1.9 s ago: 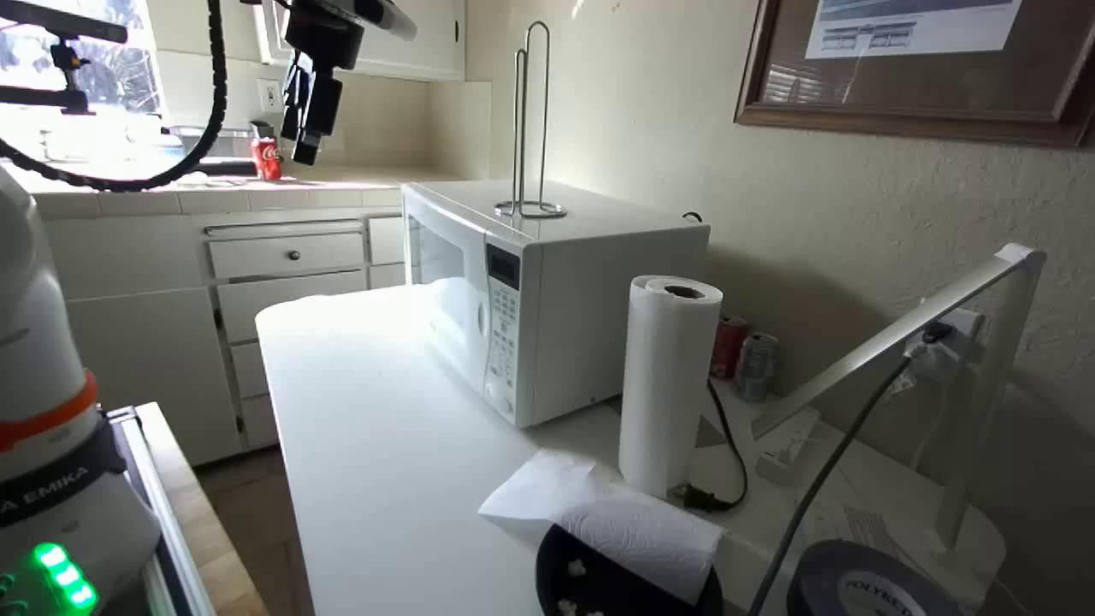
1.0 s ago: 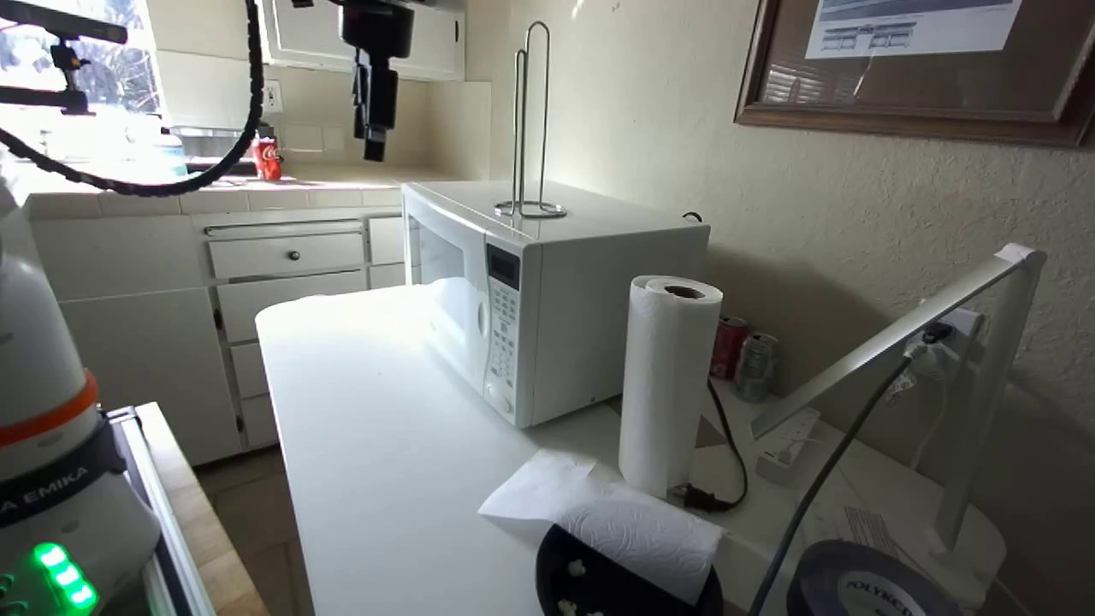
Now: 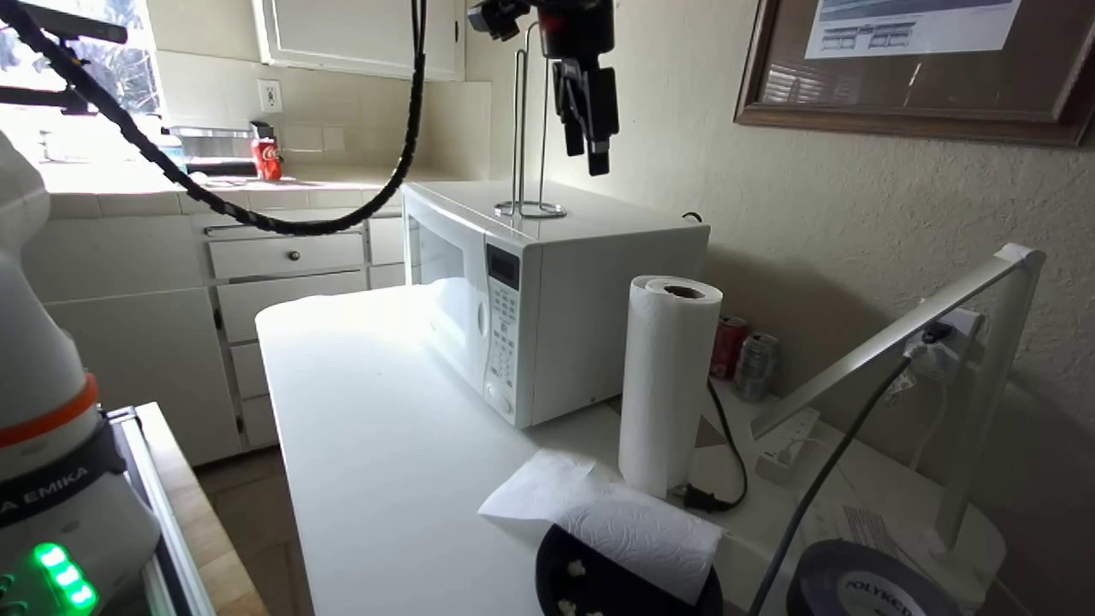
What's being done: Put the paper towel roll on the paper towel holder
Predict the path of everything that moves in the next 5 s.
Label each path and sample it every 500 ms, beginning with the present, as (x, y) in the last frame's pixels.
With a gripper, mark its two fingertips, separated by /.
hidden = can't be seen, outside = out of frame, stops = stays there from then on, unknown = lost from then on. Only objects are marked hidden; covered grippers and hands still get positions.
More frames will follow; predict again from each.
white paper towel roll: (667, 387) (667, 387) (667, 387) (667, 387) (667, 387) (668, 386) (669, 385) (675, 357) (686, 282) (692, 201) (693, 176)
gripper: (600, 174)/(577, 156) (628, 174)/(603, 157) (669, 220)/(641, 200) (708, 276)/(673, 252) (715, 311)/(679, 284) (712, 321)/(680, 292) (703, 320)/(691, 309) (706, 296)/(701, 292) (711, 202)/(705, 200) (715, 102)/(709, 101) (714, 82)/(707, 82)

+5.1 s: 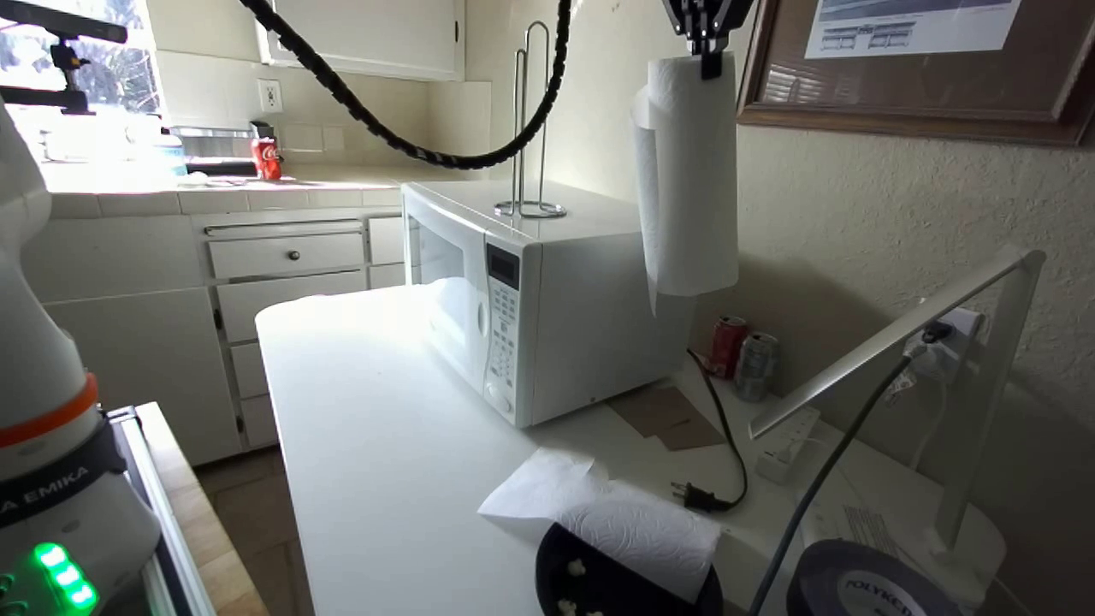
white paper towel roll: (693, 175) (687, 91) (668, 57) (657, 37) (652, 30) (625, 11) (575, 5) (545, 3) (537, 5) (543, 8) (541, 13)
gripper: (714, 76)/(707, 76) outside outside outside outside outside outside outside outside outside outside

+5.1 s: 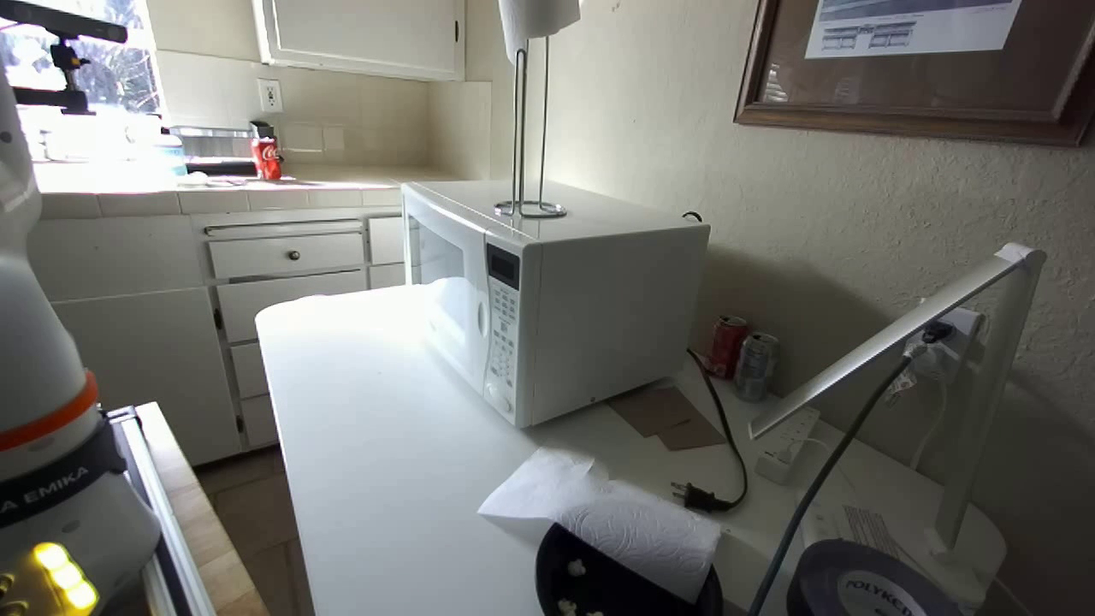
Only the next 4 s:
white paper towel roll: (541, 14) (532, 17) (529, 22) (534, 30) (532, 37) (528, 50) (526, 107) stops

